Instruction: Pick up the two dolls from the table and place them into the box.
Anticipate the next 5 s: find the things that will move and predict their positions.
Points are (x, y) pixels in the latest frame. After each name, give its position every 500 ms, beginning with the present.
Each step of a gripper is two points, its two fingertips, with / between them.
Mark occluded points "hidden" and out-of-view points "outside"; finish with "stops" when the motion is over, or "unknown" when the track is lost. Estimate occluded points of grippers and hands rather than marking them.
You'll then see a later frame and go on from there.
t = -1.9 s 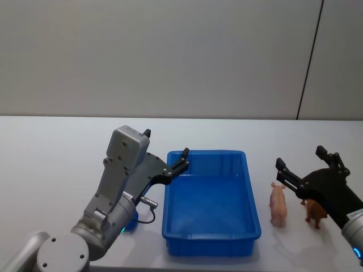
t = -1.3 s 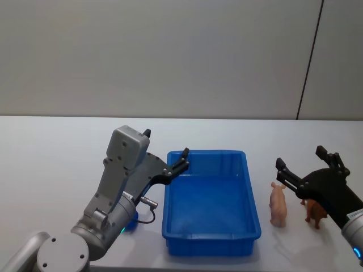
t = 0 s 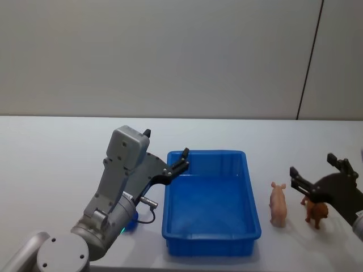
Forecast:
brown toy lion: (314, 208) (314, 208) (315, 207) (315, 207) (315, 206) (312, 201) (313, 175) (291, 155) (261, 170) (244, 182) (217, 225)
robot's right gripper: (291, 173)/(325, 159) (296, 191)/(327, 175) (303, 204)/(332, 187) (305, 215)/(333, 198) (307, 218)/(324, 208) (305, 212)/(317, 205) (305, 186)/(318, 180) (284, 167)/(297, 160) (254, 183)/(267, 175) (238, 195)/(250, 186) (228, 201)/(248, 185)

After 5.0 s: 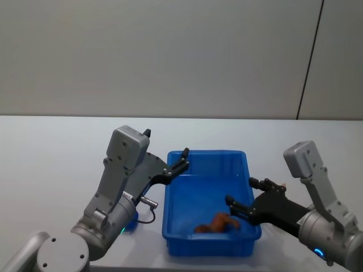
pink toy pig: (278, 205) (278, 205) (278, 205) (278, 205) (278, 205) (278, 205) (277, 198) (280, 176) (264, 164) (236, 180) (220, 198)
robot's right gripper: (228, 201)/(248, 185) (235, 196)/(264, 177) (253, 191)/(283, 174) (260, 197)/(291, 182) (262, 207)/(292, 192) (262, 212)/(286, 201) (268, 207)/(280, 202) (272, 186)/(284, 181) (258, 168)/(270, 163) (234, 180)/(247, 172) (225, 186)/(252, 170)

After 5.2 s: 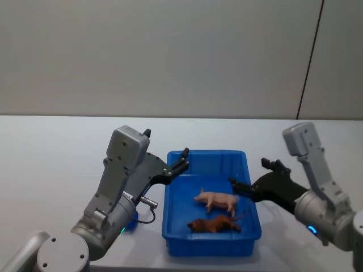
blue toy duck: (128, 216) (128, 216) (128, 216) (128, 216) (128, 216) (128, 216) (128, 216) (128, 216) (128, 216) (130, 214) (132, 210)
robot's left gripper: (147, 131)/(183, 149) (147, 132)/(183, 149) (139, 140)/(176, 158) (123, 170)/(160, 186) (108, 188)/(144, 203) (105, 188)/(137, 203) (108, 188)/(137, 203) (112, 195)/(139, 210) (117, 200)/(142, 214) (129, 204)/(142, 212) (133, 201)/(140, 205)
robot's right gripper: (232, 181)/(261, 164) (252, 173)/(282, 157) (260, 170)/(289, 155) (262, 170)/(292, 154) stops

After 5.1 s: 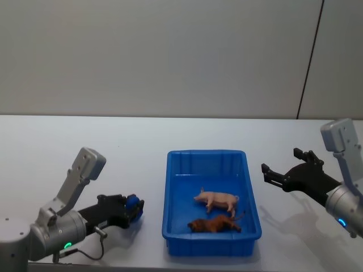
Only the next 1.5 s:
blue toy duck: (133, 209) (138, 174) (165, 177) (191, 180)
robot's left gripper: (133, 198)/(139, 202) (139, 163)/(144, 167) (172, 134)/(177, 139) (197, 121)/(211, 136)

